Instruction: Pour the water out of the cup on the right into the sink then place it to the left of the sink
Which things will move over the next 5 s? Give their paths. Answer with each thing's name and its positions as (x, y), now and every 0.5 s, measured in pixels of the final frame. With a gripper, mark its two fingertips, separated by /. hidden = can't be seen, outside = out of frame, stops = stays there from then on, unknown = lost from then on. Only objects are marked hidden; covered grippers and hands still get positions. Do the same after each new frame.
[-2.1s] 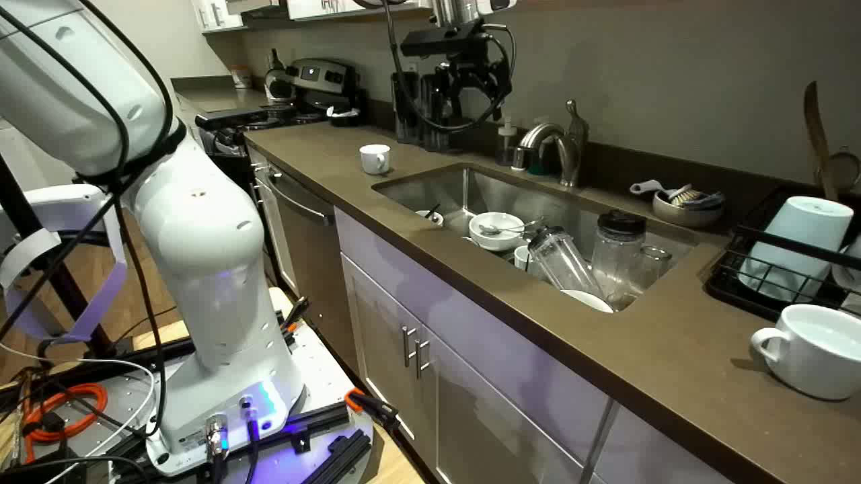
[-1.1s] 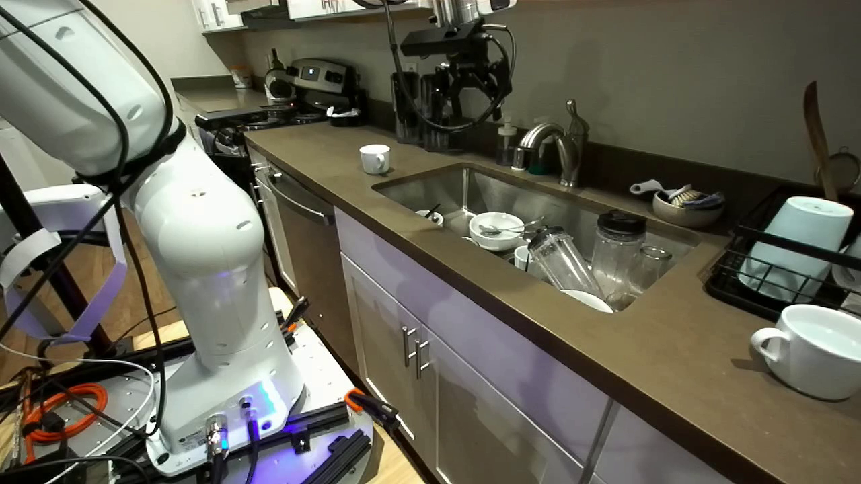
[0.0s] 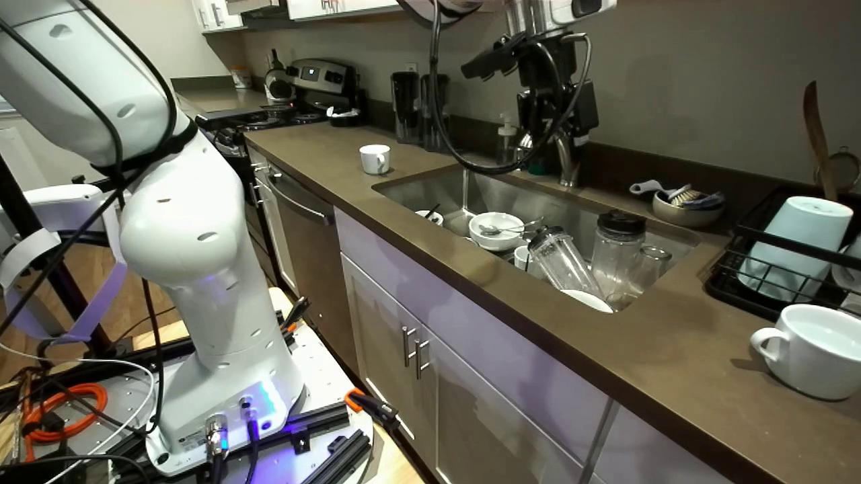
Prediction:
gripper: (578, 161)/(544, 157) (608, 199)/(580, 188) (627, 234)/(607, 213) (670, 265)/(651, 236) (695, 303)/(677, 267) (701, 308)/(683, 270) (699, 321)/(681, 283) (746, 337)/(724, 293) (769, 363)/(744, 312) (768, 364)/(743, 314) (757, 358)/(733, 310)

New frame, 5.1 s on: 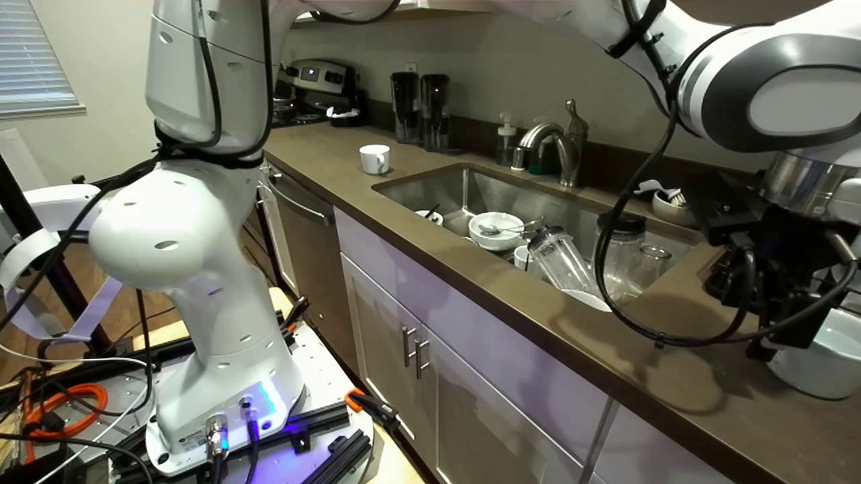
white ceramic cup: (817, 351) (817, 351) (817, 351) (817, 350) (817, 350) (820, 350) (824, 352) (830, 354) (831, 355) (834, 356) (837, 359)
gripper: (756, 357)/(733, 310) (763, 368)/(733, 318) (771, 375)/(739, 326) (788, 372)/(752, 325) (797, 378)/(760, 331) (793, 378)/(765, 341) (802, 382)/(766, 337) (804, 376)/(777, 342) (803, 376)/(778, 344) (805, 375)/(781, 344) (803, 367)/(789, 349)

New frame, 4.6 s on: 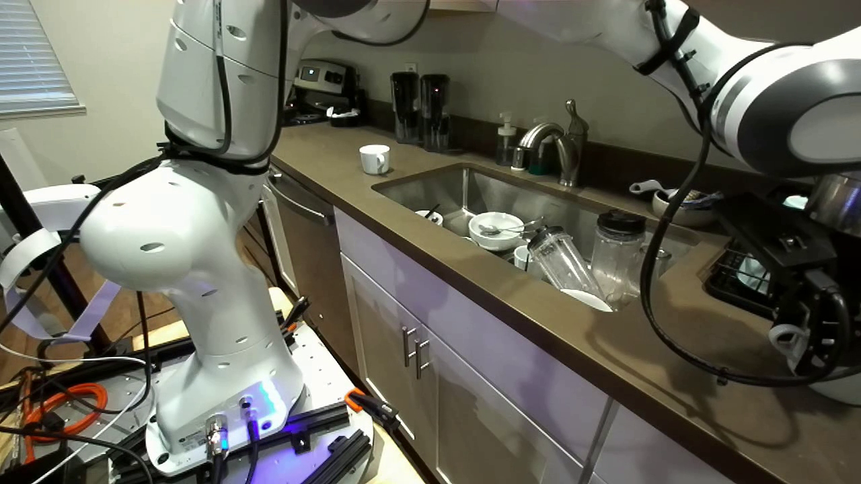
white ceramic cup: (834, 356) (838, 360) (841, 363) (844, 366) (835, 348) (815, 327) (793, 315) (783, 312) (747, 319) (699, 298) (652, 276)
gripper: (807, 375)/(781, 343) (801, 365)/(791, 353) (801, 364)/(793, 354) (803, 369)/(795, 359) (799, 352)/(791, 342) (772, 327)/(765, 317) (731, 317)/(724, 308) (729, 317)/(722, 308) (695, 324)/(690, 315) (658, 314)/(651, 306) (618, 287)/(611, 280)

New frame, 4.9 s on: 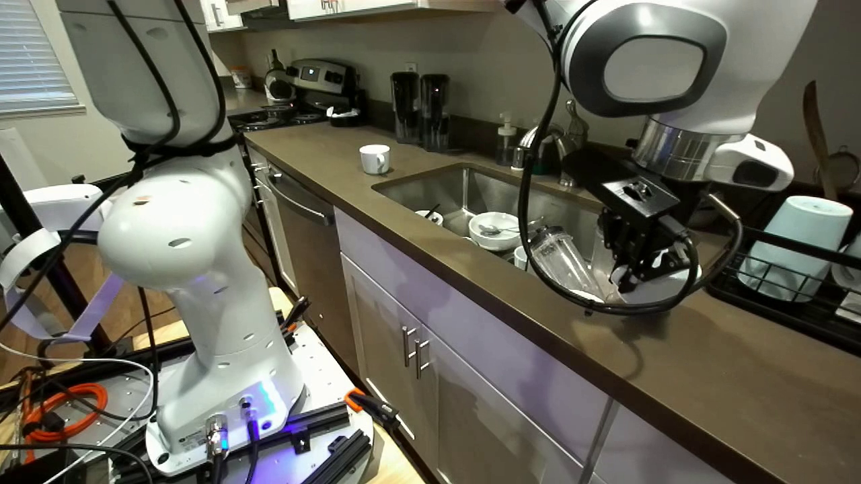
white ceramic cup: (657, 280) (620, 252) (603, 240) (584, 228) (556, 216) (536, 211) (530, 210) (523, 209) (519, 209) (507, 198) (512, 178)
gripper: (624, 291)/(616, 283) (587, 267)/(579, 261) (572, 258)/(564, 254) (567, 253)/(558, 249) (554, 228)/(545, 226) (539, 216)/(530, 218) (534, 211)/(528, 214) (544, 200)/(539, 204) (542, 202)/(537, 207) (527, 184)/(524, 188) (522, 156)/(521, 159)

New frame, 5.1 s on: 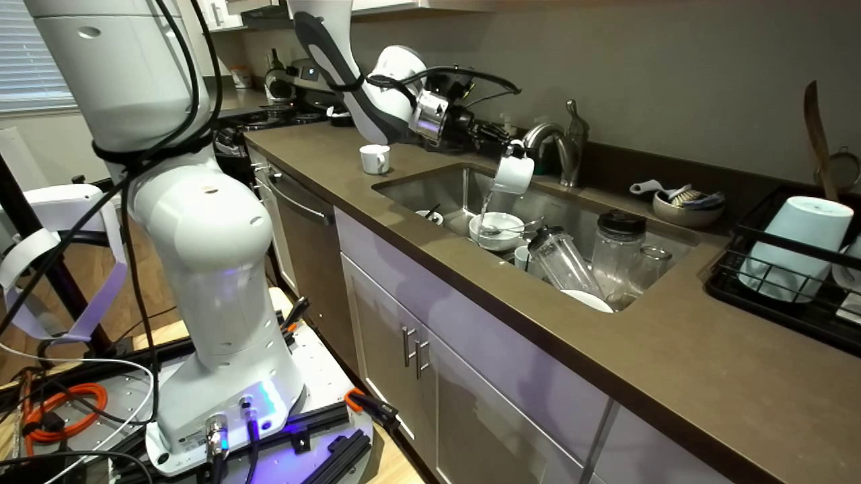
white ceramic cup: (514, 172) (520, 172) (526, 172) (532, 171) (523, 178) (492, 191) (461, 182) (446, 176) (437, 171) (427, 166) (426, 165)
gripper: (525, 149)/(525, 152) (528, 144)/(528, 147) (530, 148)/(530, 151) (541, 144)/(541, 146) (535, 154)/(535, 156) (506, 174)/(505, 176) (479, 168)/(478, 171) (459, 165)/(458, 169) (447, 157)/(446, 161) stops

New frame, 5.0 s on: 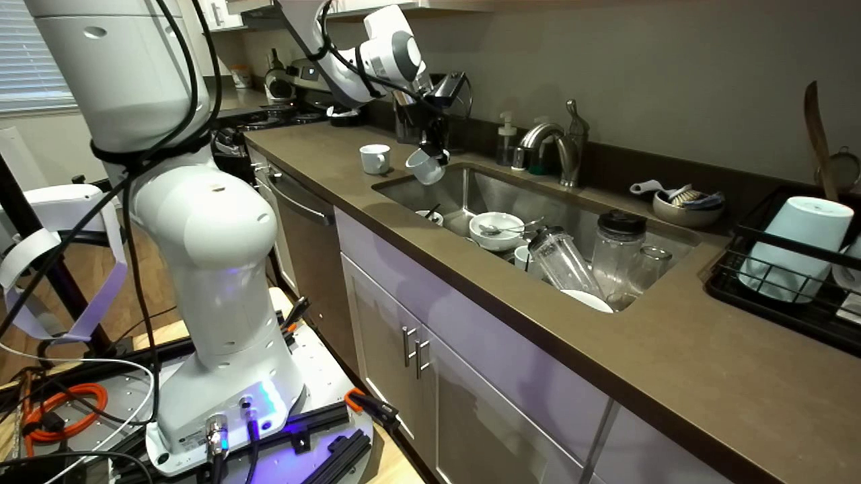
white ceramic cup: (426, 165) (425, 172) (425, 165) (425, 163) (425, 161) (425, 160) (420, 157) (410, 152) (402, 153) stops
gripper: (446, 161)/(445, 164) (445, 168)/(444, 171) (444, 164)/(443, 167) (443, 161)/(441, 164) (444, 159)/(442, 161) (444, 159)/(442, 162) (440, 158)/(438, 161) (431, 148)/(429, 150) (420, 157)/(417, 159) stops

